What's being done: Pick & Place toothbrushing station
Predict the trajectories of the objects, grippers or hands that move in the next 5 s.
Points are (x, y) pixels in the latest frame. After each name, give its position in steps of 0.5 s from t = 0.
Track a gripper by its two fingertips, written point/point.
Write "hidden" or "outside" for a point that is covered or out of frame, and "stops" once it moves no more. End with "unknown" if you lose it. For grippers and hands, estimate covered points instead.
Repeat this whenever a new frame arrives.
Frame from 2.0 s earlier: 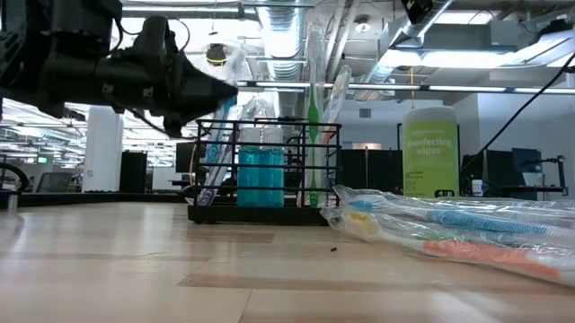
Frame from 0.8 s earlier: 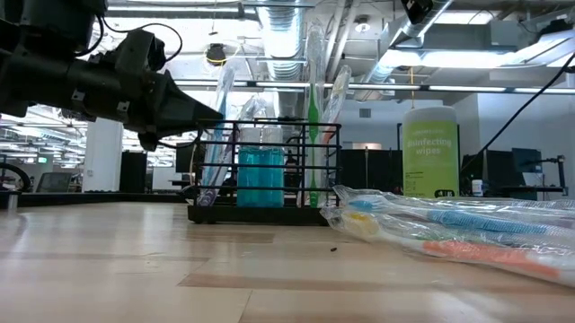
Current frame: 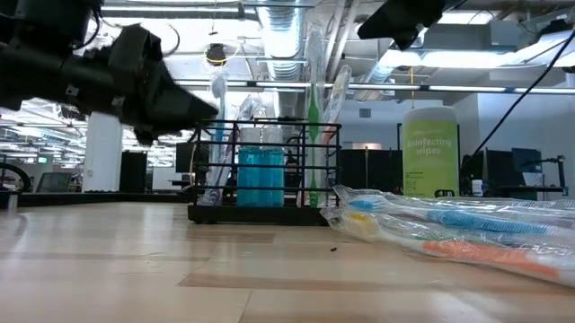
wrapped orange toothbrush: hidden hidden hidden hidden hidden hidden hidden hidden (360, 152) (356, 116) (336, 45)
robot's left gripper: (216, 123)/(219, 116) (195, 95)/(195, 85) (195, 92)/(196, 83) (192, 72)/(192, 62) (192, 72)/(192, 61) (192, 72)/(192, 61) (192, 72)/(192, 62) (192, 72)/(192, 61) (192, 69)/(192, 58) (191, 51)/(189, 37) (187, 32)/(183, 17)
robot's right gripper: (359, 34)/(359, 35) (364, 66)/(364, 67) (363, 127)/(364, 128) (369, 164)/(370, 164) (373, 185)/(376, 186) (369, 207)/(371, 208) (369, 212)/(372, 212) (369, 205)/(369, 205) (359, 167)/(359, 167) (356, 119)/(356, 119) (336, 49)/(336, 49)

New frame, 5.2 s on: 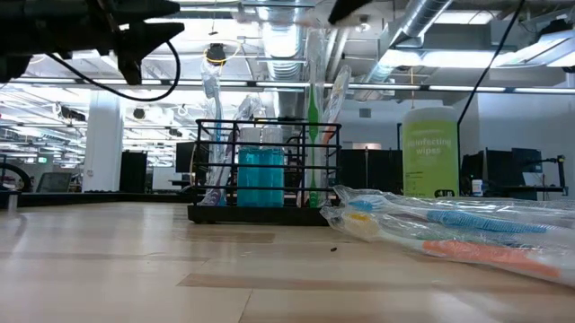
robot's left gripper: (185, 25)/(180, 9) outside outside outside outside outside outside outside outside outside outside
robot's right gripper: (331, 22)/(331, 22) outside outside outside outside outside outside outside outside outside outside

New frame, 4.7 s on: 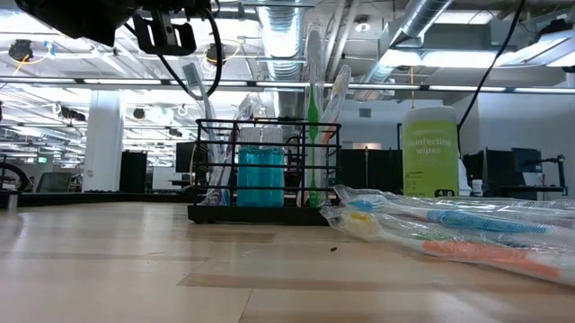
wrapped orange toothbrush: hidden hidden hidden hidden hidden (141, 5) (170, 14) (199, 23) (219, 29) (229, 41) (235, 57)
robot's left gripper: outside outside outside outside outside outside outside (229, 10)/(229, 9) (244, 13)/(245, 12) (244, 21)/(245, 20) (258, 48)/(258, 47)

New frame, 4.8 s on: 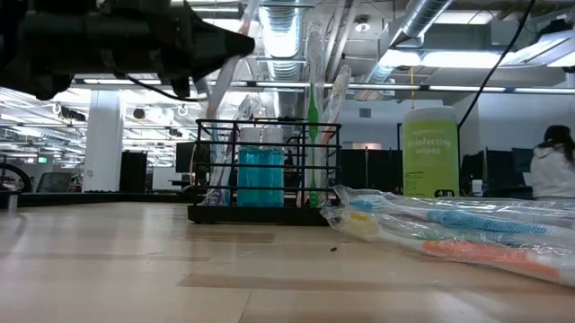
wrapped orange toothbrush: (234, 53) (237, 63) (240, 78) (246, 103) stops
robot's left gripper: (253, 46)/(253, 45) (259, 61)/(260, 60) (258, 69)/(259, 67) (257, 64)/(258, 58) (252, 35)/(254, 29) (270, 44)/(271, 37) (276, 43)/(276, 35) (277, 57)/(278, 49) (279, 51)/(279, 37) (284, 50)/(284, 36) (301, 55)/(302, 45)

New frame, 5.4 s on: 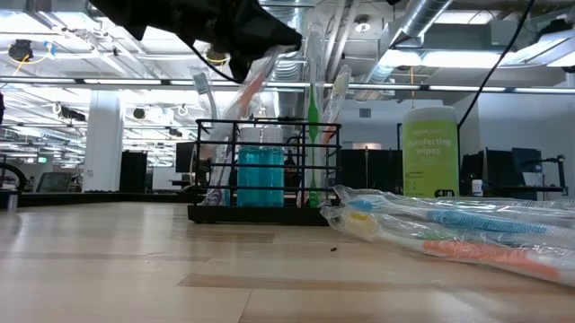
wrapped orange toothbrush: (243, 101) (224, 96) (210, 103) (209, 121) (208, 131) stops
robot's left gripper: (300, 45)/(300, 42) (270, 35)/(270, 32) (233, 40)/(233, 38) (230, 57)/(231, 54) (230, 69)/(230, 65) (224, 72)/(224, 64) (219, 45)/(218, 29) (210, 22)/(206, 4) (210, 18)/outside stops
robot's right gripper: (389, 0)/outside (389, 1)/outside (388, 0)/outside (388, 0)/outside (388, 3)/(391, 0) (397, 19)/(399, 17) (396, 38)/(396, 38) (420, 102)/(420, 102) (415, 128)/(415, 132) (410, 170)/(410, 173) (405, 190)/(406, 191)

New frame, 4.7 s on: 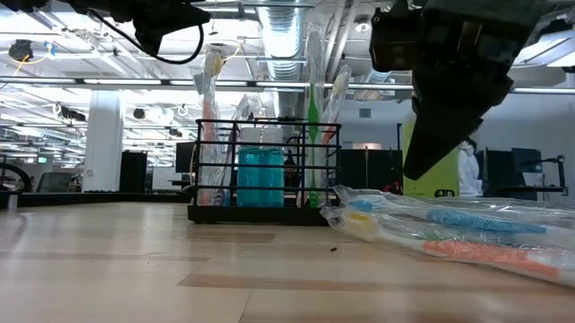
wrapped purple toothbrush: (454, 211) (449, 215) (448, 216) (448, 217) (447, 220) (444, 224) (442, 228) (438, 218) (428, 166) (410, 86) (400, 39)
wrapped orange toothbrush: (458, 249) (452, 251) (451, 251) (450, 251) (446, 253) (438, 255) (432, 257) stops
wrapped blue toothbrush: (458, 219) (454, 223) (452, 224) (452, 225) (449, 229) (445, 236) (441, 241) stops
robot's right gripper: (408, 175)/(408, 177) (403, 215)/(403, 217) (410, 223)/(410, 223) (401, 198)/(401, 199) (405, 206)/(404, 211) (393, 200)/(393, 205) (391, 233)/(391, 235) (393, 230)/(393, 230) (363, 154)/(363, 154) (364, 31)/(364, 31) outside

